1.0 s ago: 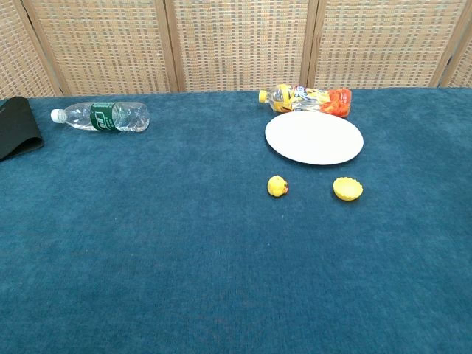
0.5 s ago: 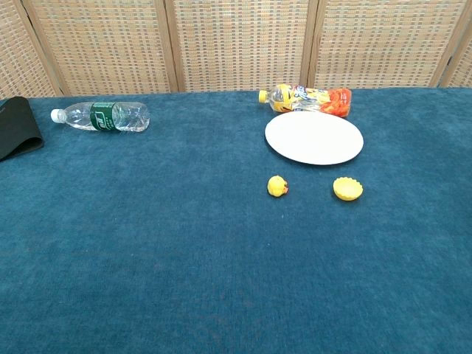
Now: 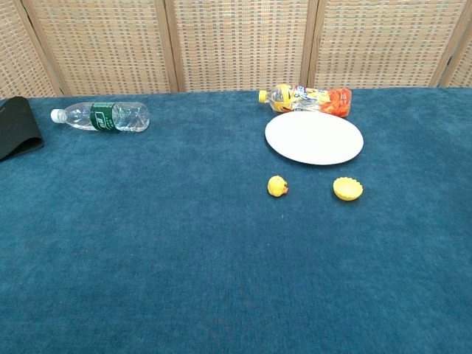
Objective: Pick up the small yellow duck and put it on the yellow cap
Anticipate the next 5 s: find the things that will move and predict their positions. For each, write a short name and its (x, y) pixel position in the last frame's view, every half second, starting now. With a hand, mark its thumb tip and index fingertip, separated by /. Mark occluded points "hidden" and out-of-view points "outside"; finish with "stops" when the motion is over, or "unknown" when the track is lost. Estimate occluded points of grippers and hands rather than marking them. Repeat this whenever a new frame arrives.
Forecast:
small yellow duck: (277, 186) (277, 186) (277, 186) (277, 186) (277, 186) (277, 186) (277, 186) (278, 186) (281, 182) (287, 170) (318, 166)
robot hand: outside outside outside (355, 152)/(335, 103) (275, 171)/(267, 141) (257, 182)/(252, 163) (266, 189)/(259, 168) (277, 194)/(271, 174) (284, 192)/(278, 174) (289, 179)/(283, 162) (321, 175)/(313, 158)

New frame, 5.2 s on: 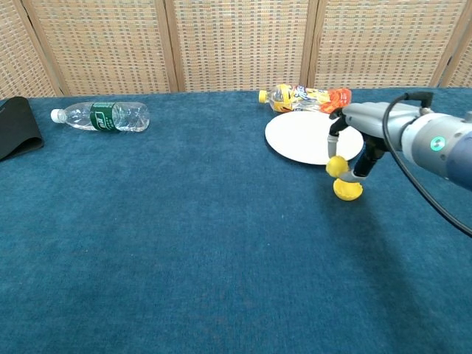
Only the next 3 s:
small yellow duck: (337, 167) (350, 170) (354, 183) (349, 182) stops
robot hand: (341, 176)/(333, 158) (355, 180)/(346, 161) (357, 193)/(350, 176) (353, 192)/(345, 170) (369, 191)/(353, 146) (414, 177)/(395, 115) outside

